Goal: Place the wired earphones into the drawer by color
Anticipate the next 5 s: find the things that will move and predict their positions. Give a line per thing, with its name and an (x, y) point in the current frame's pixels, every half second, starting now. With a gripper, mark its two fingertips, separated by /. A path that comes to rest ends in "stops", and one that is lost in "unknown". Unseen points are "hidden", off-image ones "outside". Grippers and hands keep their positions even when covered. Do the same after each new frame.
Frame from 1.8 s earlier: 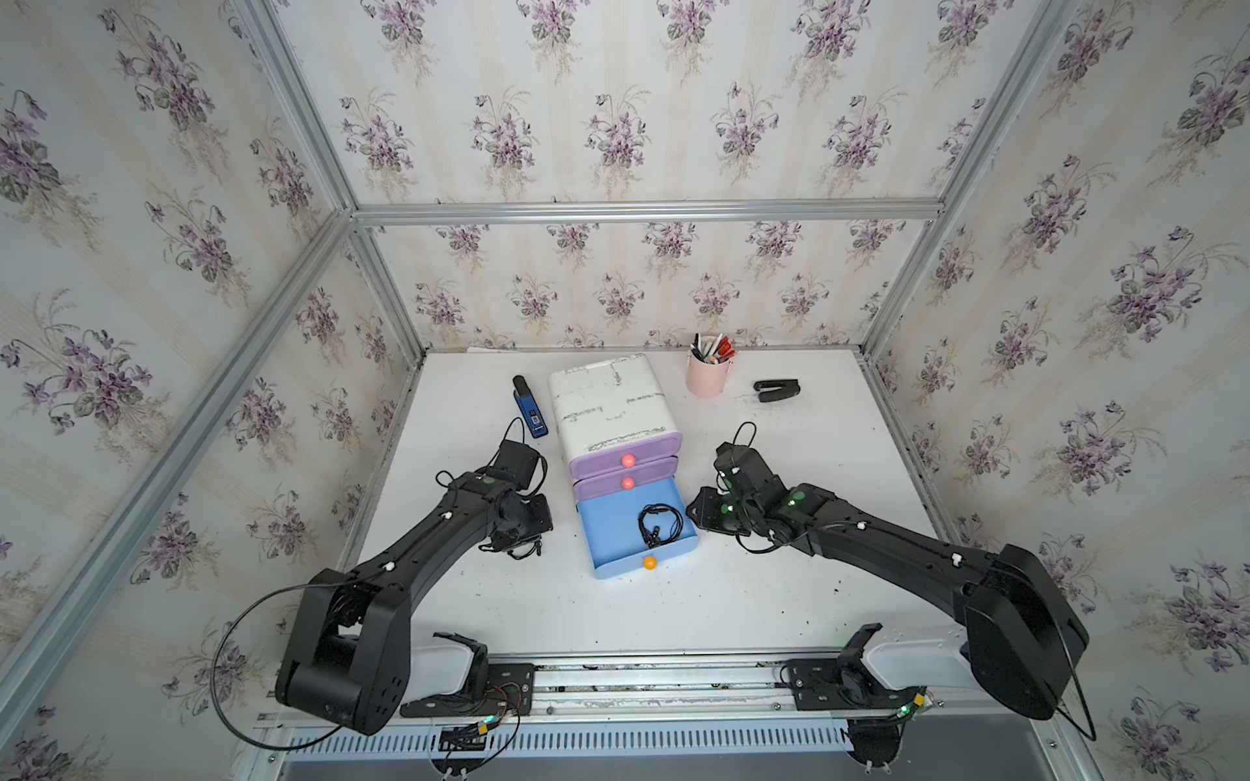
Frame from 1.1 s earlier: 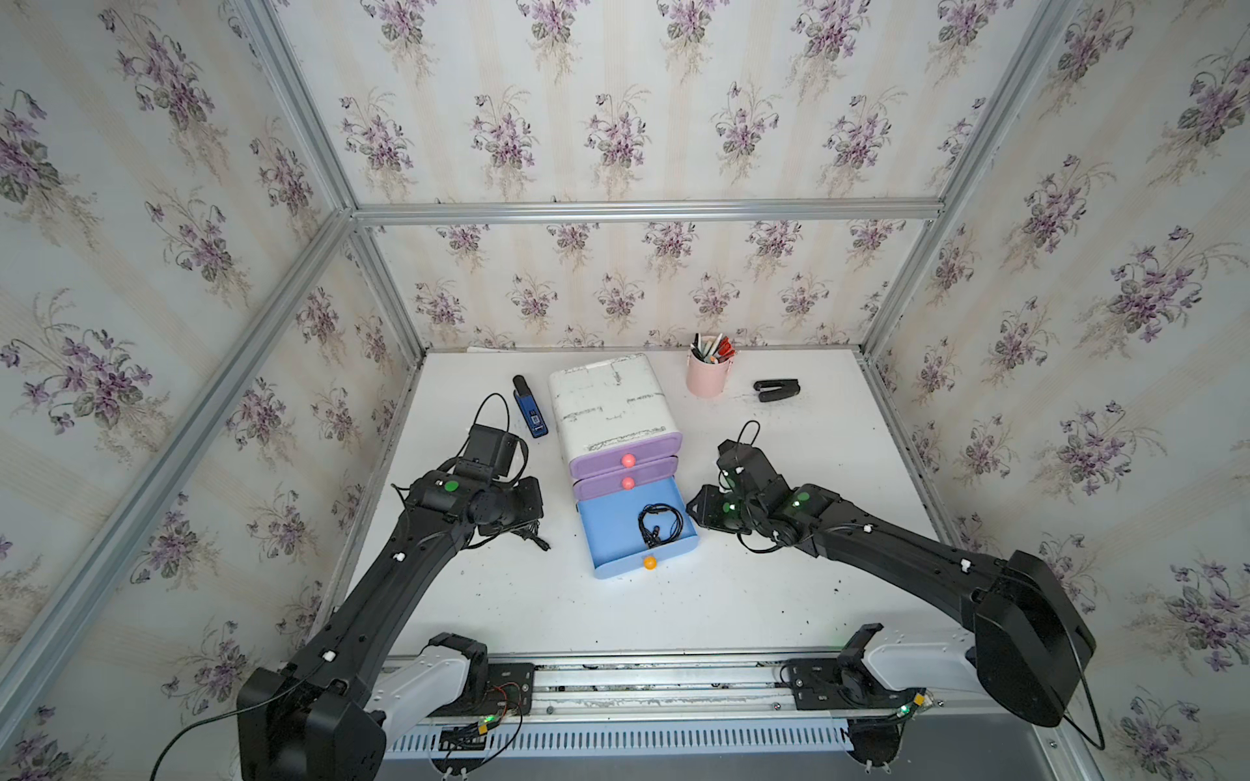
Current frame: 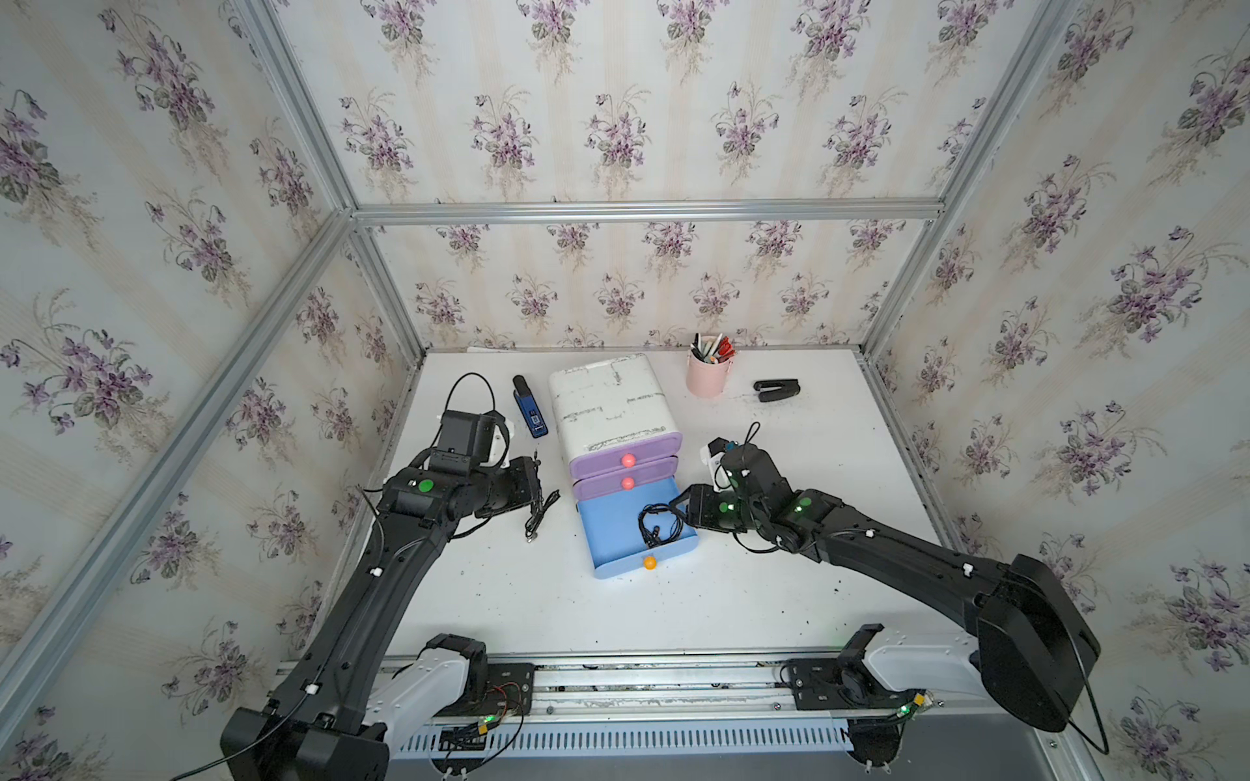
black wired earphones: (533, 484) (532, 499) (529, 506) (525, 510) (525, 507) (525, 502) (525, 486) (524, 469) stops
robot's left gripper: (537, 485)/(538, 485) (538, 505)/(540, 504) (539, 523)/(541, 522) (536, 520)/(537, 519) (538, 516)/(539, 515) (539, 510)/(540, 509) (538, 471)/(539, 470) (532, 466)/(533, 465) stops
robot's right gripper: (670, 506)/(686, 510) (666, 508)/(682, 511) (667, 509)/(683, 512) (670, 511)/(686, 514) (670, 511)/(686, 514) (671, 512)/(687, 515) (665, 520)/(681, 523) (625, 525)/(641, 528) (585, 521)/(600, 528) (556, 522)/(571, 531) (541, 513)/(554, 523)

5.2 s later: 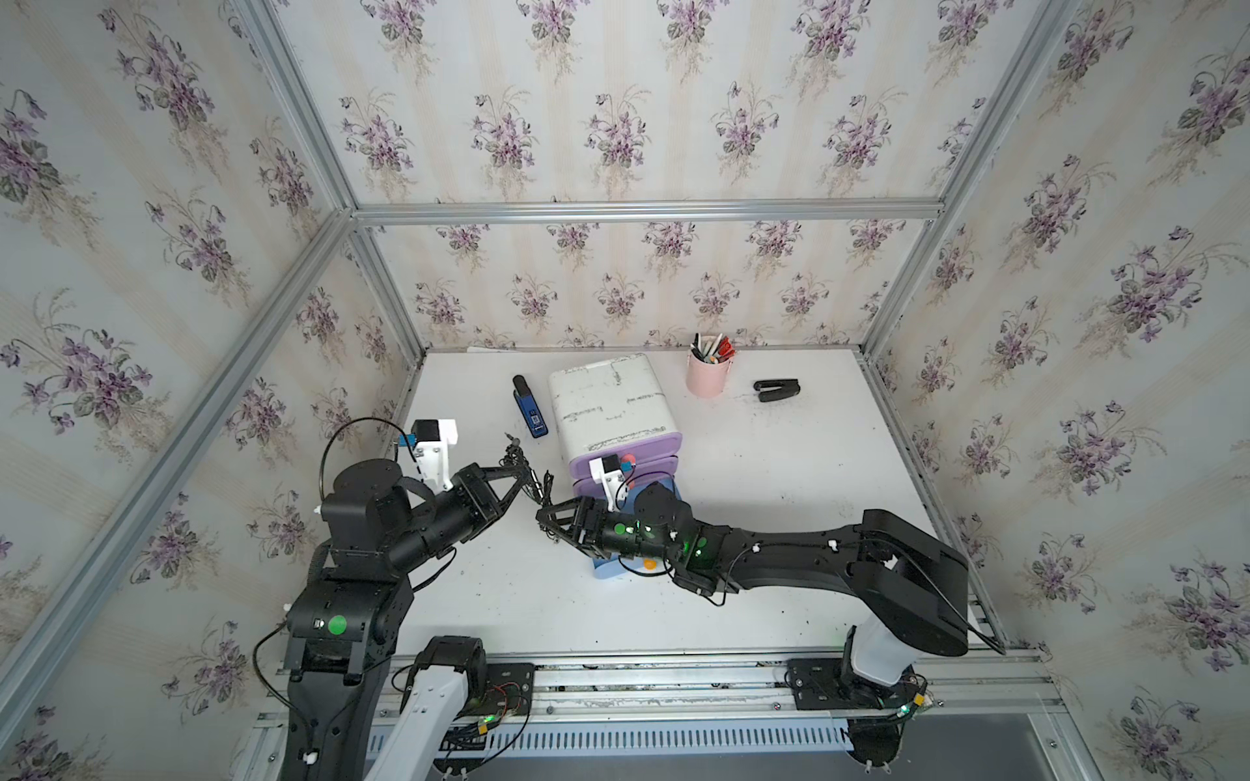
black wired earphones: (547, 510) (541, 515) (537, 521) (537, 531) (532, 538) (531, 537) (542, 524) stops

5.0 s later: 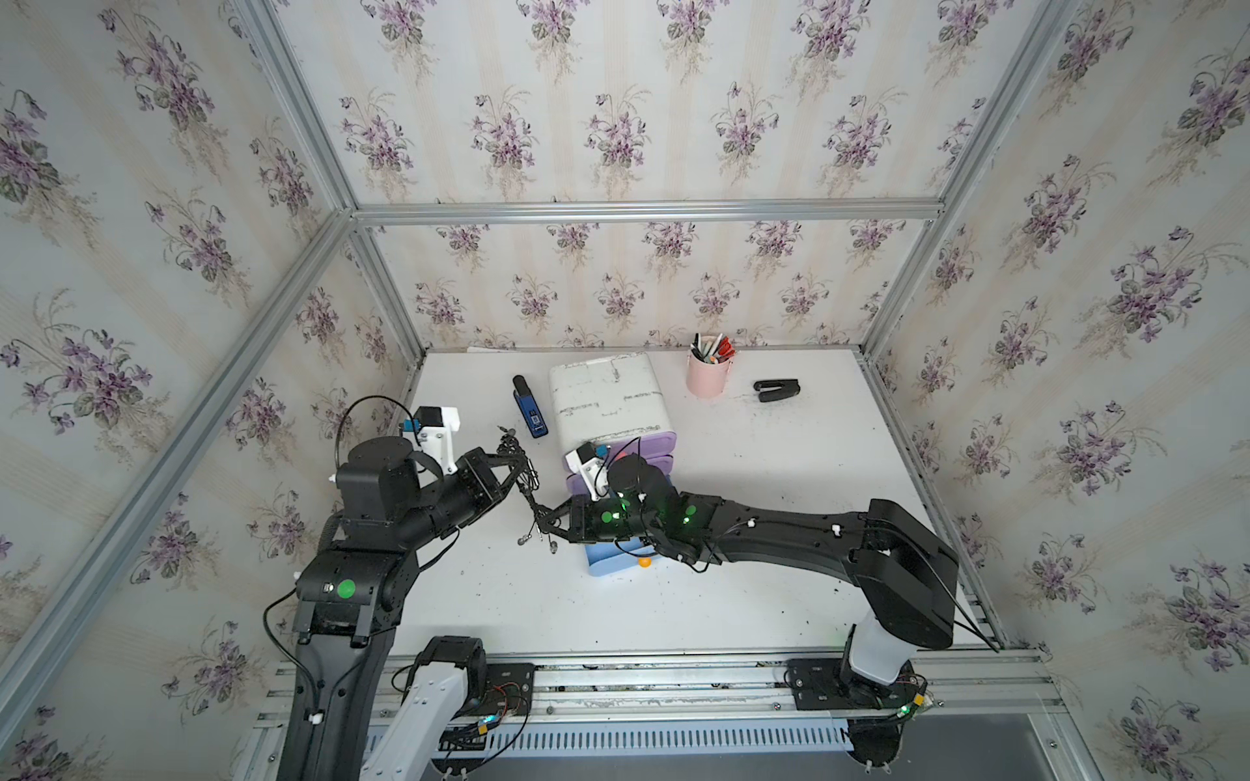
black wired earphones: (516, 461) (506, 473) (529, 498) (559, 508) (589, 519) (608, 527) stops
black wired earphones: (541, 519) (580, 543) (643, 515) stops
robot's left gripper: (523, 458)/(524, 457) (515, 469)/(516, 468) (537, 498)/(538, 498) (600, 529)/(601, 528) (612, 522)/(613, 522) (617, 532)/(618, 532) (616, 528)/(618, 528) (611, 529)/(623, 528) (611, 511)/(630, 508) (599, 463)/(615, 462) (601, 348)/(602, 348)
robot's right gripper: (539, 524)/(542, 525) (582, 548)/(585, 548) (640, 518)/(642, 519) (652, 517)/(654, 519) (659, 515)/(662, 517) (648, 507)/(664, 518) (654, 504)/(671, 516) (656, 501)/(672, 513) (661, 501)/(676, 512) (684, 546)/(684, 546) (676, 575)/(676, 575)

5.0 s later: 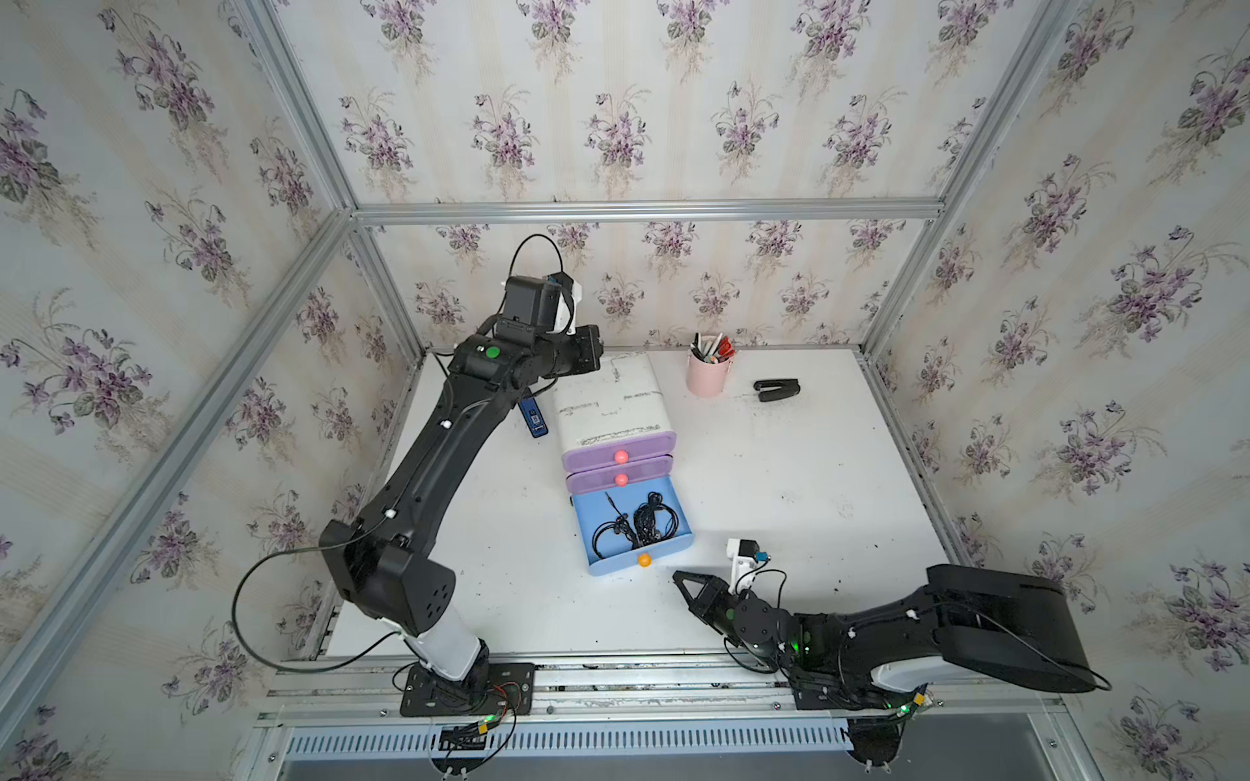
black wired earphones: (613, 531) (613, 531) (600, 525) (588, 512) (588, 495) hidden hidden hidden hidden hidden hidden
black wired earphones: (644, 519) (644, 519) (635, 517) (623, 506) (623, 493) hidden hidden hidden hidden hidden hidden
coiled black wired earphones: (656, 521) (656, 521) (644, 519) (633, 508) (634, 493) hidden hidden hidden hidden hidden hidden
blue drawer with orange knob: (633, 525) (633, 525) (621, 521) (609, 508) (608, 493) stops
robot's left gripper: (601, 348)/(602, 348) (604, 339)/(605, 339) (606, 350)/(607, 350) (611, 351)/(612, 351) (613, 352)/(614, 352) (616, 353)/(617, 353) (614, 353)/(626, 352) (599, 343)/(631, 340) (584, 320)/(619, 316) (482, 337)/(541, 340) (436, 439)/(493, 426)
robot's right gripper: (676, 575)/(676, 575) (667, 574)/(667, 575) (636, 559)/(636, 560) (622, 543)/(622, 544) (621, 516)/(621, 517) (619, 507)/(619, 508) (620, 505)/(620, 508) (623, 508)/(624, 514) (626, 505)/(627, 510) (679, 501)/(679, 508) (740, 383)/(784, 397)

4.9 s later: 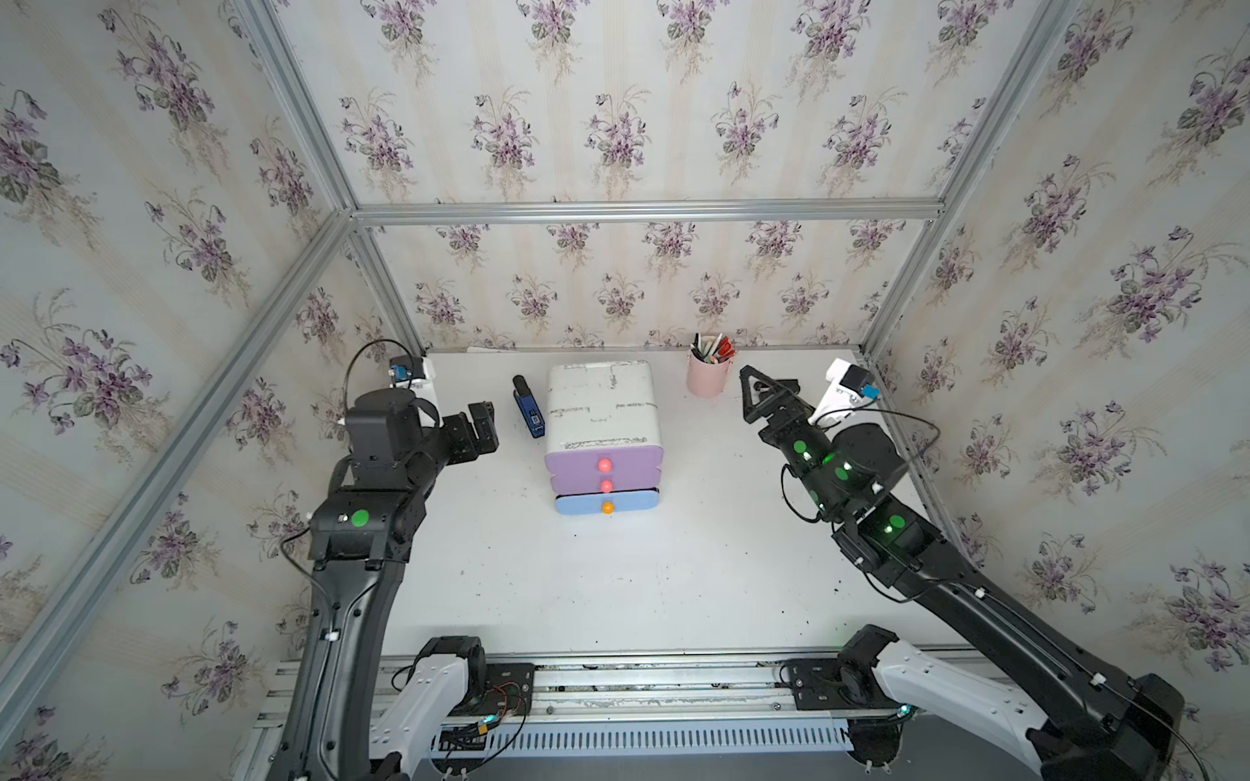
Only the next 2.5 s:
robot's left gripper: (430, 418)/(490, 406) (447, 475)/(499, 466) (464, 468)/(512, 466) (465, 456)/(513, 454) stops
robot's right gripper: (741, 371)/(769, 389) (801, 434)/(854, 448) (799, 433)/(852, 443) (801, 453)/(853, 460) (806, 441)/(856, 452) (804, 442)/(854, 452)

